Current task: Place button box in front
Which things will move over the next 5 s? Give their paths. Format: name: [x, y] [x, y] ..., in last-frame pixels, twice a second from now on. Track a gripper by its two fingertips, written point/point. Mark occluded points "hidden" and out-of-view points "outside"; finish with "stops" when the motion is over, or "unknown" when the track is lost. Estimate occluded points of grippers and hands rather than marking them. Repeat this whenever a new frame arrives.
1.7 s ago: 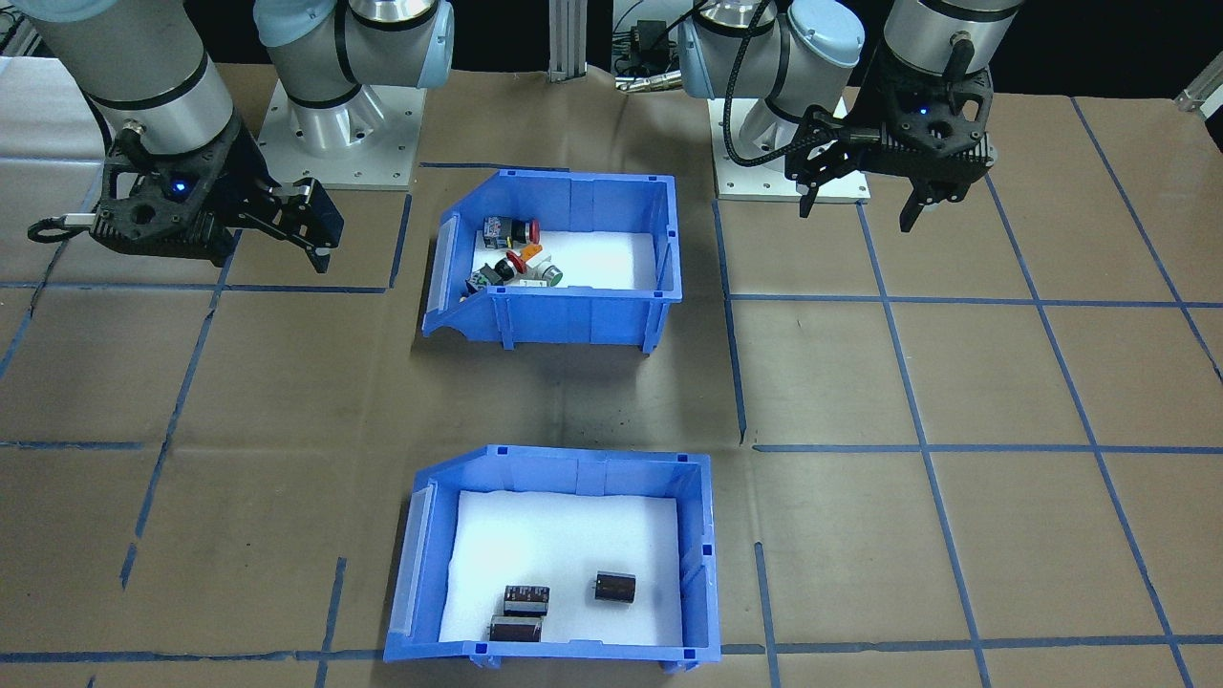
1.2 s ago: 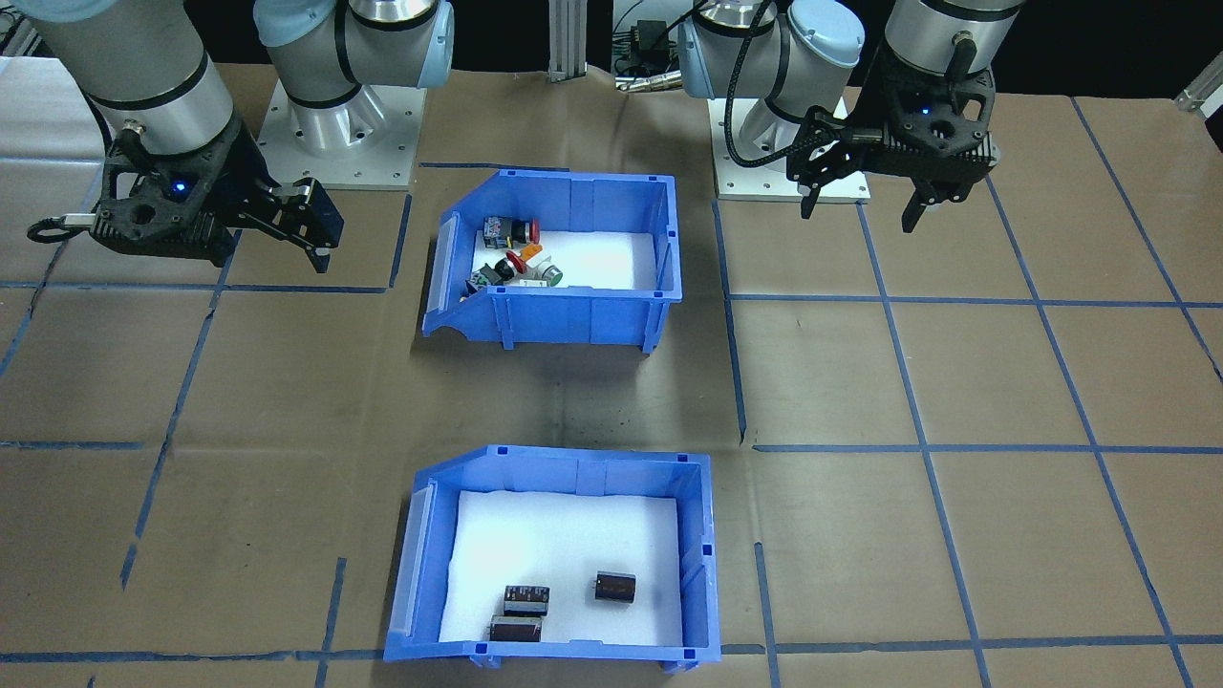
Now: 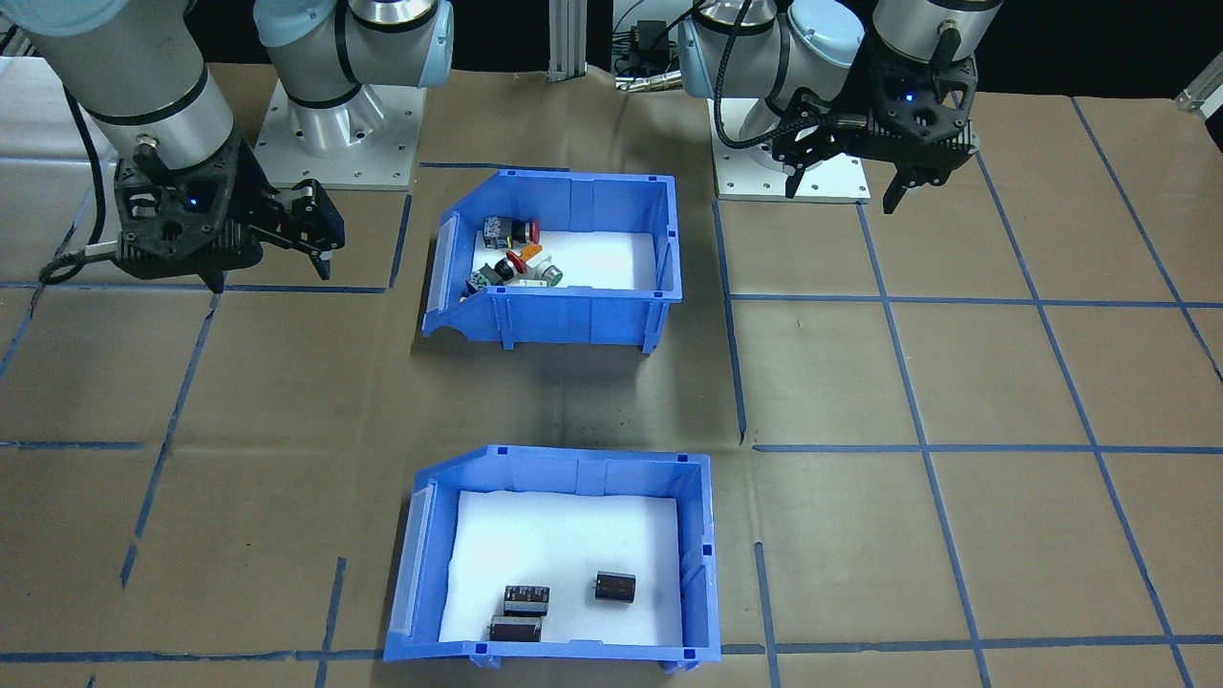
blue bin of push buttons: [556, 258] [556, 258] [556, 258] [556, 258] [556, 258] [556, 258] [556, 258] [556, 258] [556, 262] [556, 265] [577, 334]
blue bin of black capacitors: [556, 556] [556, 556] [556, 556] [556, 556] [556, 556] [556, 556] [559, 562] [548, 569] [375, 562] [202, 556] [141, 490]
left gripper: [325, 277]/[218, 292] [401, 353]/[331, 356] [477, 429]/[445, 420] [525, 469]/[509, 456] [560, 493]/[551, 480] [595, 517]/[594, 504] [600, 521]/[600, 508] [583, 519]/[583, 507] [388, 506]/[393, 494] [194, 494]/[202, 481] [107, 423]/[116, 411]
right gripper: [789, 197]/[889, 212] [760, 201]/[848, 195] [731, 205]/[807, 177] [696, 207]/[752, 178] [657, 209]/[690, 187] [619, 210]/[627, 195] [608, 208]/[611, 196] [603, 207]/[605, 195] [590, 210]/[592, 199] [578, 213]/[580, 204] [597, 275]/[599, 265]

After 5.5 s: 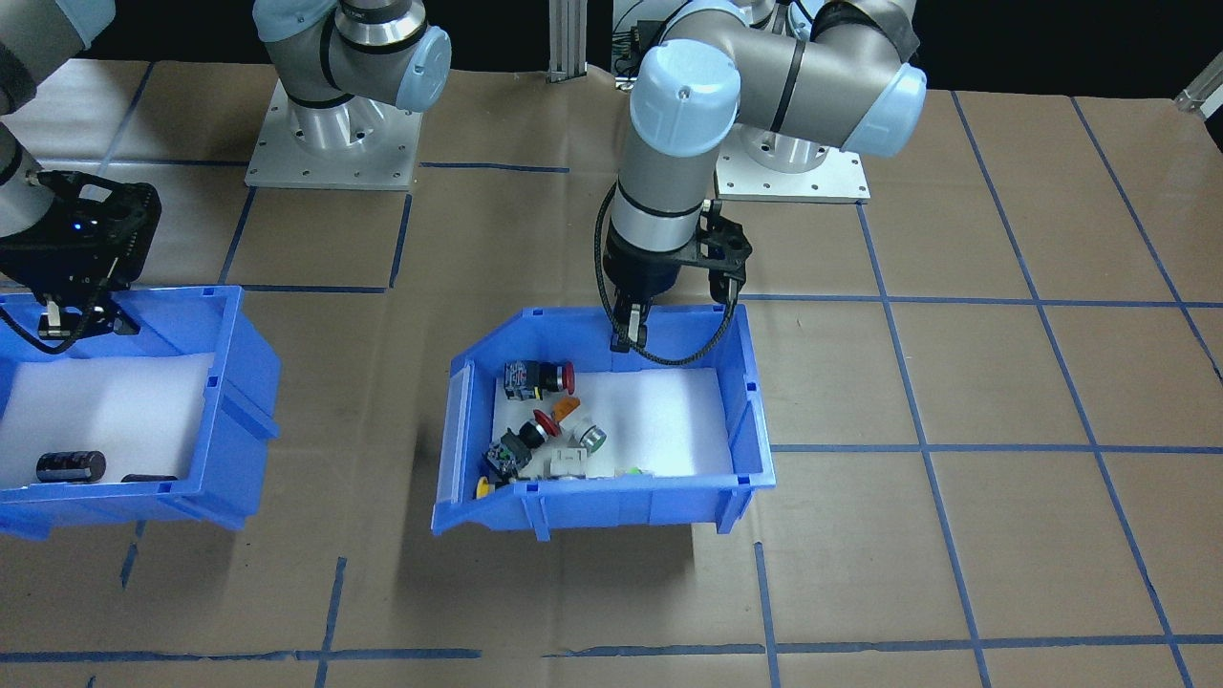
blue bin of push buttons: [604, 419] [577, 483] [551, 548] [542, 564] [541, 560] stops
blue bin of black capacitors: [115, 409] [121, 401] [128, 394] [131, 388] [136, 380] [143, 368] [163, 354] [221, 329] [281, 307] [347, 295] [416, 292]
left gripper: [53, 338]/[63, 327] [70, 329]/[80, 319] [87, 320]/[96, 310] [92, 314]/[101, 304] [98, 304]/[108, 294] [110, 290]/[119, 280] [134, 274]/[143, 265] [202, 253]/[210, 244] [274, 236]/[280, 226] [360, 229]/[364, 219] [440, 231]/[442, 221]
right gripper: [625, 352]/[627, 340] [604, 421]/[606, 410] [583, 491]/[585, 479] [576, 509]/[578, 497] [575, 503]/[577, 491] [574, 498]/[576, 485] [582, 477]/[586, 463] [620, 409]/[632, 392] [665, 338]/[692, 320] [735, 254]/[803, 243] [781, 208]/[872, 205]

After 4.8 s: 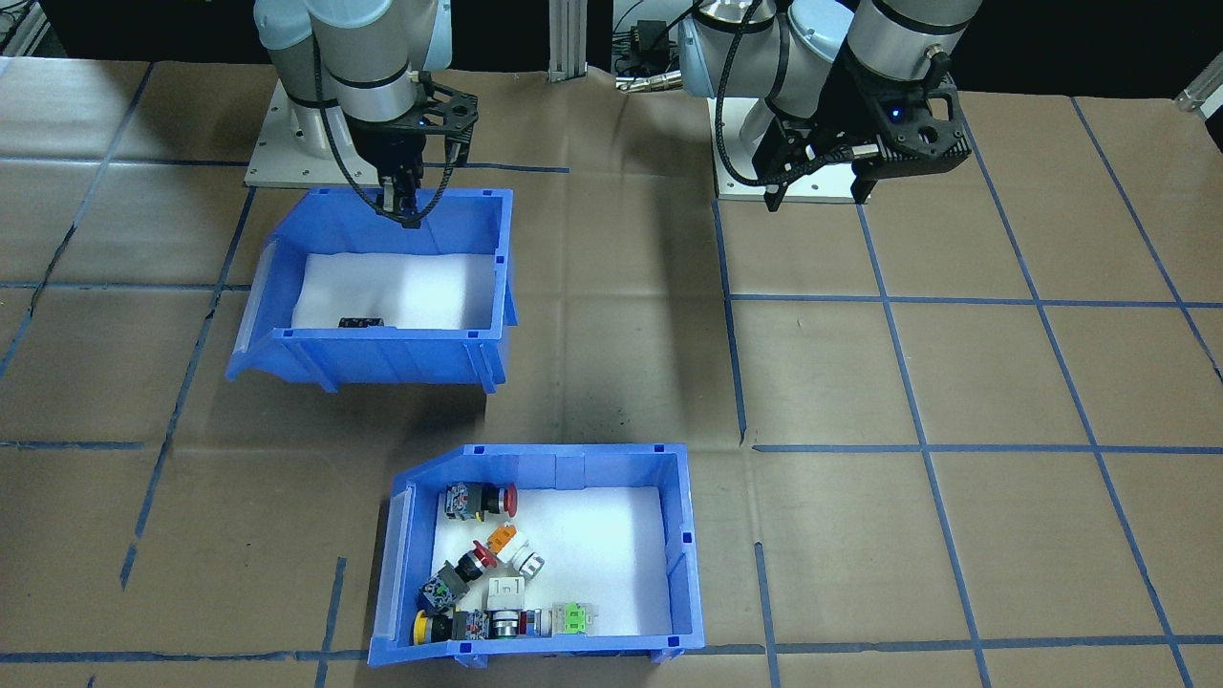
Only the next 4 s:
blue bin of black capacitors: [380, 289] [454, 296] [508, 302] stops
left gripper: [405, 226]/[407, 216] [478, 237]/[479, 226] [520, 243]/[518, 231] [479, 238]/[466, 223] [437, 233]/[415, 214] [402, 201]/[327, 235] [375, 210]/[284, 239] [349, 230]/[252, 240] [329, 245]/[227, 241]
right gripper: [772, 210]/[860, 203] [791, 205]/[885, 207] [801, 202]/[900, 212] [788, 205]/[887, 219] [774, 208]/[874, 225] [772, 196]/[872, 206] [768, 189]/[868, 198] [764, 185]/[863, 193] [761, 182]/[860, 189]

